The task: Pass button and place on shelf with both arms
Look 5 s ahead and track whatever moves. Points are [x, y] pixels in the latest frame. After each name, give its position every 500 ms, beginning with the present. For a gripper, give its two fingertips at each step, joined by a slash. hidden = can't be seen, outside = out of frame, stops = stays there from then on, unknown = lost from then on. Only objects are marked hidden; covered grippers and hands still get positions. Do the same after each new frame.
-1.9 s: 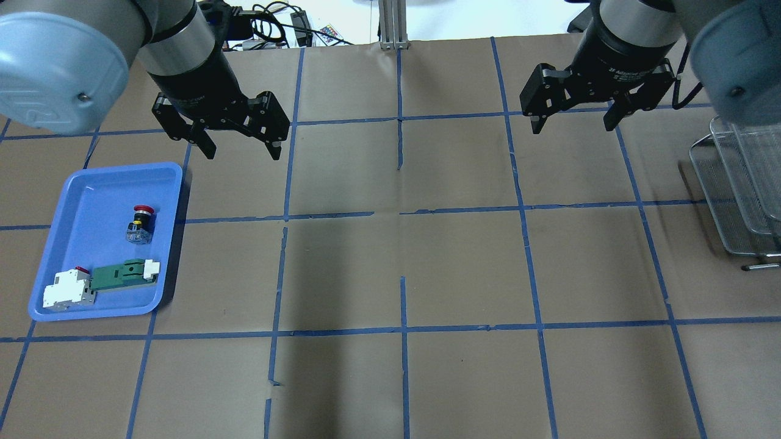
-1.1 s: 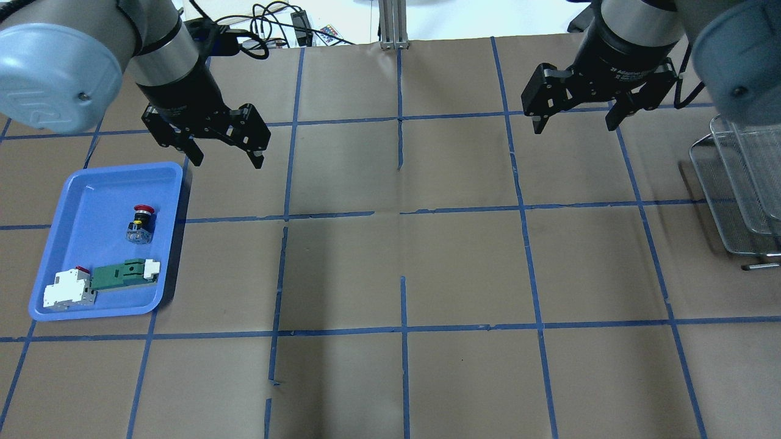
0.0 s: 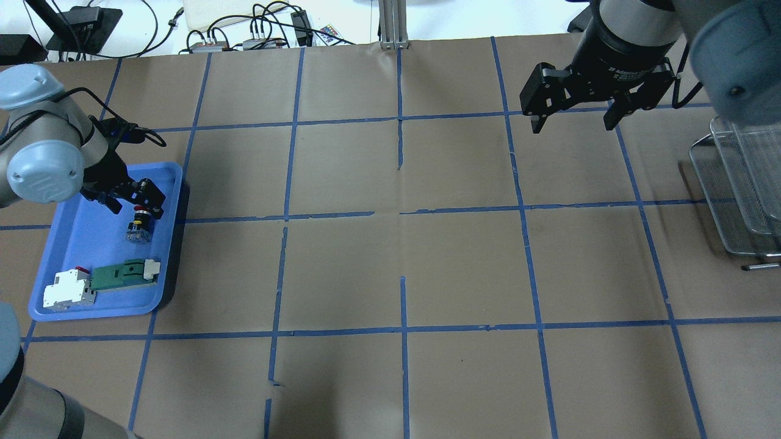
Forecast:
red-capped push button: [140, 223] [141, 223] [144, 220] [152, 188] [185, 156] [246, 136] [339, 122] [377, 114] [428, 108] [485, 116] [522, 117]
robot's left gripper: [119, 209]/[158, 213] [123, 228]/[158, 232] [137, 240]/[158, 242] [138, 223]/[150, 226] [159, 175]/[171, 182] [240, 151]/[247, 161] [317, 136]/[321, 148] [382, 122]/[384, 136] [413, 116]/[414, 131] [462, 125]/[463, 142] [495, 130]/[498, 149]
robot's right gripper: [538, 128]/[605, 125] [537, 127]/[604, 124] [537, 127]/[604, 125] [538, 126]/[604, 124] [545, 120]/[612, 117] [599, 108]/[655, 103] [643, 129]/[679, 102] [623, 157]/[636, 116] [597, 166]/[590, 112] [569, 149]/[558, 91] [556, 147]/[546, 88]

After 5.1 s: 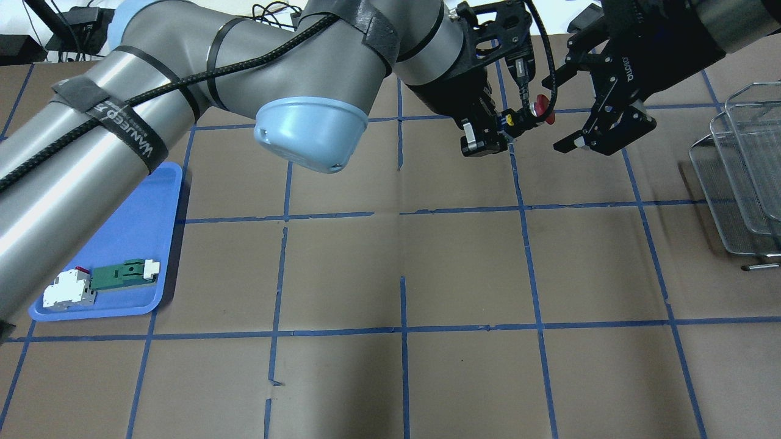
red-capped push button: [526, 117] [533, 117] [534, 121] [531, 127] [531, 127] [530, 126] [530, 127] [525, 131] [521, 136] [525, 135] [622, 135]
robot's left gripper: [497, 130]/[500, 149] [504, 129]/[507, 150] [502, 135]/[505, 156] [500, 140]/[503, 161] [500, 139]/[503, 161] [499, 139]/[502, 160] [497, 147]/[500, 169] [493, 154]/[496, 176] [488, 138]/[494, 185] [450, 117]/[475, 174] [321, 107]/[370, 139]
robot's right gripper: [556, 147]/[546, 89] [556, 160]/[545, 101] [557, 169]/[546, 108] [546, 162]/[537, 100] [546, 162]/[539, 96] [542, 171]/[535, 108] [536, 166]/[531, 119] [533, 152]/[530, 122] [534, 148]/[531, 118] [546, 144]/[543, 114] [639, 143]/[636, 119]

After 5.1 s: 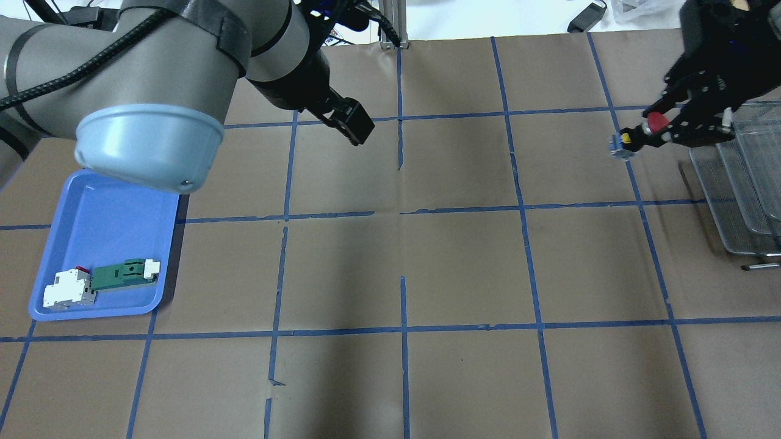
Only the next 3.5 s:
red-capped push button: [638, 135] [765, 116] hidden hidden hidden hidden hidden hidden
robot's left gripper: [306, 108]/[357, 138] [241, 128]/[301, 139] [214, 137]/[275, 142] [211, 140]/[272, 146] [211, 141]/[271, 147] stops
robot's right gripper: [657, 141]/[655, 117] outside outside outside outside outside [692, 132]/[704, 95] [534, 142]/[570, 106]

